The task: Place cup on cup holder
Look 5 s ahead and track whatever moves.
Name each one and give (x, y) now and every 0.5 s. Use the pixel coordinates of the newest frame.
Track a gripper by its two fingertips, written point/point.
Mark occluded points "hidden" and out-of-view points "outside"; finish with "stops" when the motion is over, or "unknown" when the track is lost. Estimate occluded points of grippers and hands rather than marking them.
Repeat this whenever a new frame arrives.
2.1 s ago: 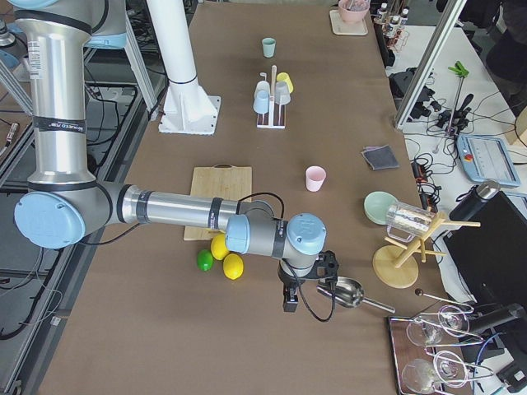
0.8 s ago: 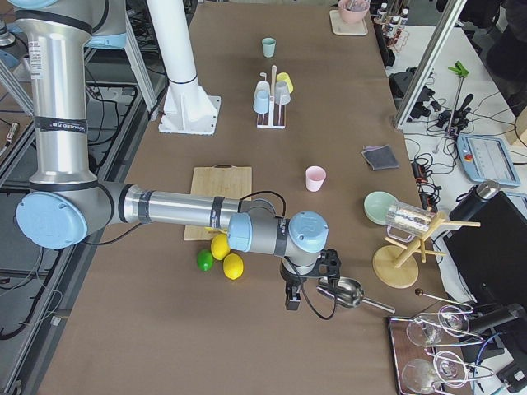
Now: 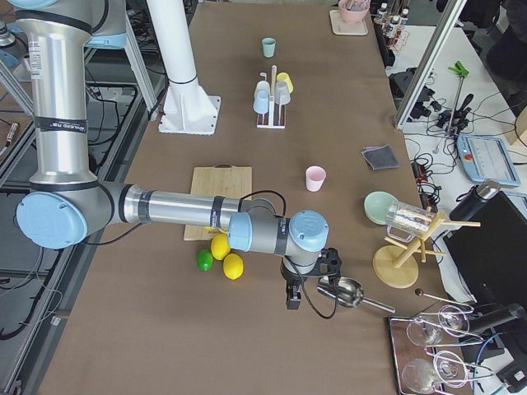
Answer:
robot's left gripper: outside outside/(306, 7) (307, 6)/(307, 17) (304, 14)/(302, 25) (297, 24)/(293, 36) (294, 25)/(290, 38) (290, 24)/(285, 37) (288, 25)/(283, 38) (289, 29)/(282, 40) (290, 31)/(281, 38) (290, 37)/(281, 44)
robot's right gripper: (289, 272)/(290, 302) (297, 263)/(299, 292) (318, 235)/(323, 262) (332, 203)/(339, 226) (341, 178)/(350, 198) (353, 147)/(364, 166) (348, 148)/(358, 165) (339, 155)/(350, 171) (335, 164)/(348, 178) (331, 169)/(343, 183) (325, 169)/(336, 183)

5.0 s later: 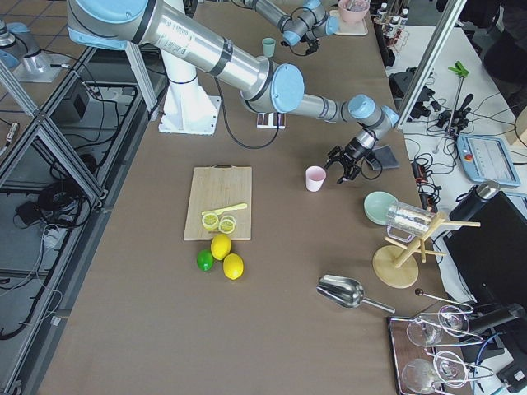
pink cup: (315, 179) (315, 179) (315, 179) (315, 179) (315, 180) (315, 180) (316, 180) (318, 177) (320, 175) (323, 171) (334, 157)
robot's left gripper: (290, 37)/(281, 43) (285, 43)/(276, 49) (279, 47)/(270, 52) (276, 45)/(266, 50) (274, 45)/(264, 49) (272, 44)/(262, 49) (271, 43)/(261, 48) (269, 43)/(259, 47) (268, 41)/(258, 46) (269, 40)/(259, 44) (274, 37)/(265, 41)
robot's right gripper: (325, 169)/(336, 183) (320, 169)/(332, 183) (314, 171)/(328, 185) (312, 173)/(326, 187) (311, 175)/(325, 189) (310, 175)/(323, 189) (308, 176)/(321, 190) (307, 176)/(320, 190) (306, 180)/(316, 190) (315, 170)/(326, 180) (333, 152)/(344, 162)

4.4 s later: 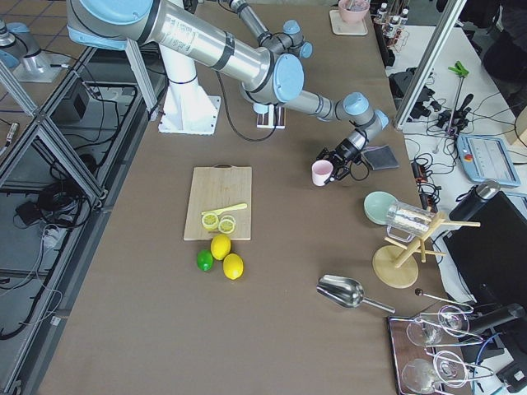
pink cup: (322, 173) (333, 159) (343, 145) (350, 134) (342, 131) (339, 126) (336, 120) (333, 111) (328, 97) (318, 89) (305, 84)
mint green cup: hidden hidden hidden (306, 37) (313, 27) (307, 24) (299, 21) (290, 22) (281, 30) (274, 40) (268, 51)
robot's left gripper: (268, 40)/(259, 45) (272, 37)/(264, 41) (289, 35)/(280, 40) (309, 33)/(299, 39) (317, 26)/(305, 34) (319, 18)/(307, 27) (309, 18)/(297, 28) (295, 24)/(282, 31) (288, 33)/(273, 38) (281, 46)/(267, 50) (275, 56)/(261, 60)
robot's right gripper: (314, 172)/(324, 182) (330, 155)/(341, 165) (345, 138)/(357, 148) (345, 135)/(356, 144) (339, 132)/(349, 141) (334, 120)/(344, 129) (337, 107)/(347, 117) (332, 102)/(343, 112) (326, 86)/(338, 95) (314, 84)/(326, 93) (302, 73)/(314, 82)

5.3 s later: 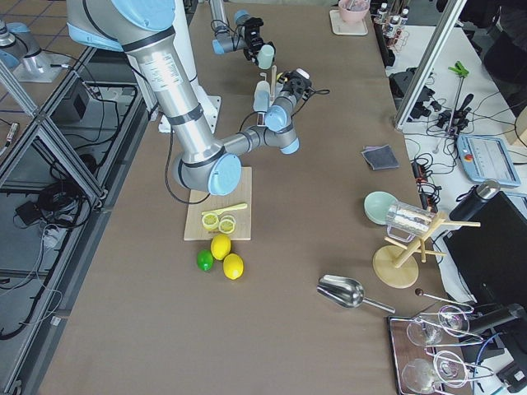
pink cup: (299, 81) (294, 82) (289, 84) (285, 85) (286, 86) (286, 87) (286, 93) (285, 101) stops
mint green cup: (265, 57) (264, 60) (263, 63) (263, 66) (262, 76) stops
robot's left gripper: (272, 61)/(258, 65) (270, 65)/(256, 69) (270, 66)/(256, 70) (271, 67)/(256, 72) (271, 66)/(255, 71) (273, 59)/(256, 64) (298, 38)/(283, 47) (322, 26)/(311, 37) (329, 20)/(321, 28) (324, 13)/(322, 21) outside/(319, 8)
robot's right gripper: (295, 72)/(307, 81) (293, 75)/(305, 83) (284, 75)/(297, 82) (282, 77)/(294, 84) (282, 78)/(294, 85) (283, 78)/(296, 85) (282, 78)/(297, 87) (283, 78)/(300, 87) (307, 74)/(324, 85) (329, 78)/(344, 91) (339, 112)/(350, 125)

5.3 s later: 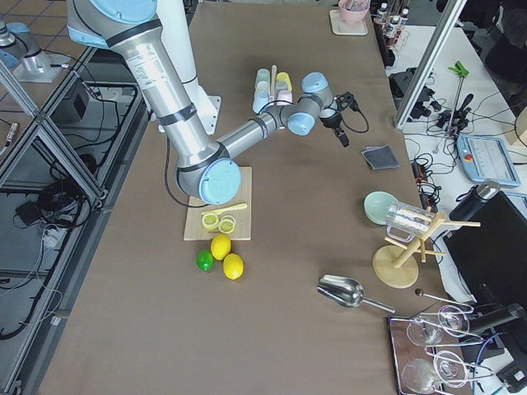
robot's left gripper: outside/(317, 0) outside outside outside outside outside (305, 1)/(302, 7) outside/(300, 6) outside/(299, 4) outside/(295, 1) outside/(294, 0)
robot's right gripper: (338, 131)/(347, 145) (332, 157)/(335, 173) (322, 177)/(322, 196) (294, 225)/(294, 250) (280, 252)/(279, 281) (284, 256)/(282, 285) (283, 248)/(279, 277) stops

